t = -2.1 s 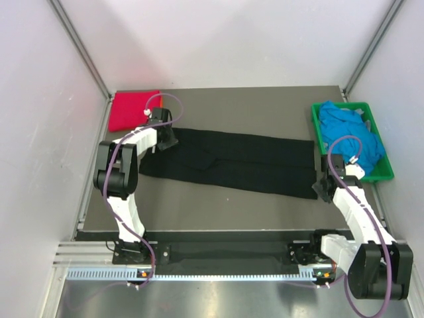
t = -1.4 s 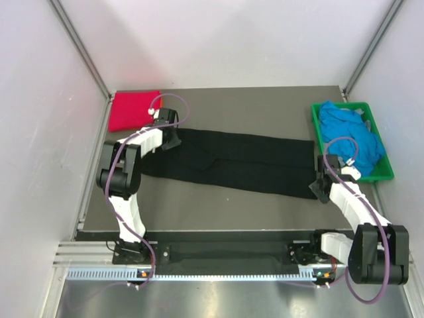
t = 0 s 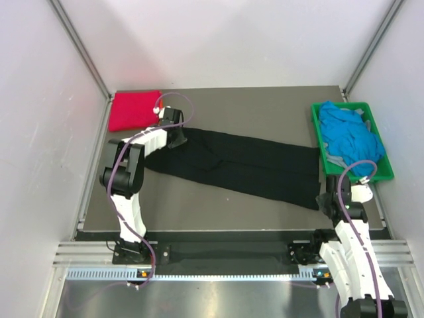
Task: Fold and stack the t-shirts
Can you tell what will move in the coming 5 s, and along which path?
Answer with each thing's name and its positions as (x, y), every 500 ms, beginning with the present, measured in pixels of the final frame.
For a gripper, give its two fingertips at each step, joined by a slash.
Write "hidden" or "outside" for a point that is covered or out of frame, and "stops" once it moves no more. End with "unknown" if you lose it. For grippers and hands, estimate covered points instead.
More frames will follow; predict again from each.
black t-shirt: (235, 166) (239, 163) (243, 158) (243, 152) (242, 151) (242, 151) (242, 151) (242, 151) (242, 151) (242, 152) (241, 155)
robot's left gripper: (179, 145)/(183, 143) (191, 133)/(195, 131) (201, 118)/(206, 116) (203, 110)/(208, 108) (200, 112)/(205, 110) (204, 120)/(209, 118) (262, 186)/(268, 183) (273, 196)/(279, 193) (277, 202)/(281, 200) (277, 202)/(277, 202) (261, 209)/(261, 209)
robot's right gripper: (323, 201)/(325, 204) (323, 183)/(326, 188) (315, 172)/(319, 176) (309, 167)/(313, 171) (306, 164)/(311, 168) (312, 155)/(317, 159) (322, 158)/(327, 162) (324, 162)/(330, 167) (324, 165)/(329, 170) (323, 167)/(328, 172) (315, 172)/(321, 175)

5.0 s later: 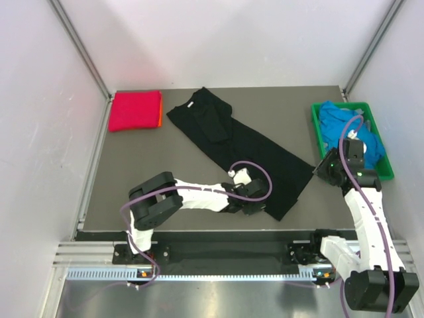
black t-shirt: (241, 155) (240, 159) (239, 163) stops
robot's left gripper: (262, 209)/(262, 209) (248, 215)/(248, 215) (236, 219)/(236, 219) (236, 222)/(236, 222) (235, 199)/(240, 198) (185, 149)/(190, 146) (186, 147)/(190, 144) (191, 143)/(193, 141) (189, 136)/(189, 136) (183, 129)/(185, 128) (180, 141)/(184, 137)
robot's right gripper: (316, 171)/(322, 175) (302, 175)/(307, 178) (292, 171)/(298, 174) (287, 170)/(293, 173) (285, 172)/(291, 174) (280, 173)/(285, 176) (278, 171)/(283, 174) (278, 173)/(283, 176) stops

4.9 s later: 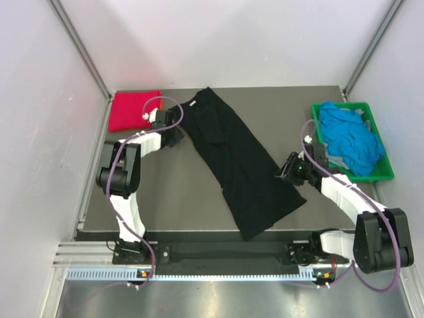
robot's left gripper: (179, 140)/(183, 136) (186, 140)/(189, 136) (189, 139)/(193, 135) (193, 132)/(193, 132) (193, 126)/(193, 126) (193, 125)/(193, 125) (195, 122)/(195, 122) (202, 120)/(202, 120) (208, 116)/(208, 116) (207, 116)/(209, 115) (192, 136)/(195, 135)
robot's right gripper: (277, 175)/(282, 178) (276, 174)/(281, 176) (277, 174)/(282, 177) (276, 176)/(282, 178) (279, 176)/(284, 178) (287, 185)/(293, 187) (286, 198)/(286, 198) (278, 209)/(278, 209) (273, 206)/(273, 206) (266, 205)/(266, 205) (273, 199)/(275, 200)

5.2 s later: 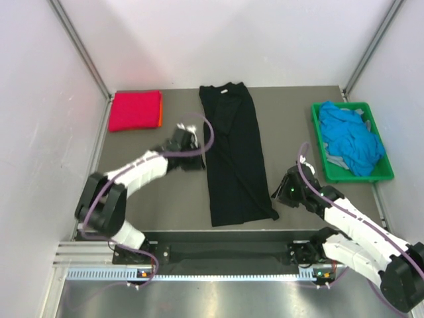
robot's left gripper: (200, 169)/(204, 168) (208, 211)/(213, 210) (218, 216)/(218, 216) (205, 219)/(205, 219) (199, 223)/(201, 223) (219, 213)/(222, 213) (238, 216)/(241, 216) (240, 224)/(243, 224) (236, 224)/(236, 224) (234, 224)/(236, 224) (190, 172)/(194, 171)
robot's right gripper: (273, 196)/(277, 198) (274, 195)/(279, 197) (275, 196)/(281, 198) (271, 199)/(277, 201) (269, 212)/(275, 213) (268, 217)/(273, 218) (267, 218)/(272, 219) (268, 220)/(273, 222) (269, 224)/(269, 224) (268, 225)/(270, 225) (274, 212)/(279, 214)

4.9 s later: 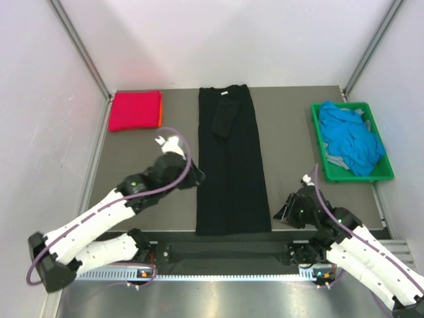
robot's left gripper: (199, 177)/(204, 176) (186, 192)/(188, 191) (189, 193)/(192, 192) (189, 193)/(192, 192) (187, 192)/(191, 191) (187, 193)/(191, 192) (191, 201)/(193, 200) (204, 209)/(205, 209) (210, 219)/(212, 219) stops
robot's right gripper: (275, 217)/(279, 219) (250, 209)/(255, 210) (223, 229)/(227, 229) (223, 229)/(226, 229) (229, 224)/(229, 224) (233, 227)/(233, 227) (234, 227)/(234, 227) (235, 228)/(236, 228) (237, 218)/(239, 218) (237, 163)/(239, 163) (224, 158)/(227, 158)

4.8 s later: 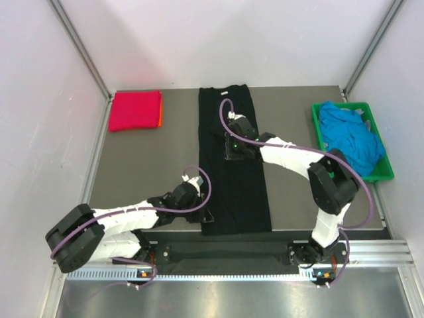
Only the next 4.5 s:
robot's left gripper: (211, 220)/(213, 219) (210, 220)/(212, 220) (210, 220)/(212, 220) (211, 220)/(212, 220) (211, 221)/(212, 221) (210, 215)/(212, 215) (211, 218)/(211, 218) (208, 228)/(208, 228) (210, 226)/(210, 226) (207, 231)/(207, 231)
robot's right gripper: (226, 156)/(228, 156) (226, 162)/(229, 161) (225, 160)/(228, 160) (228, 158)/(228, 158) (228, 153)/(228, 153) (234, 155)/(238, 155) (267, 202)/(267, 202) (266, 213)/(266, 213) (266, 220)/(266, 220) (268, 221)/(268, 221)

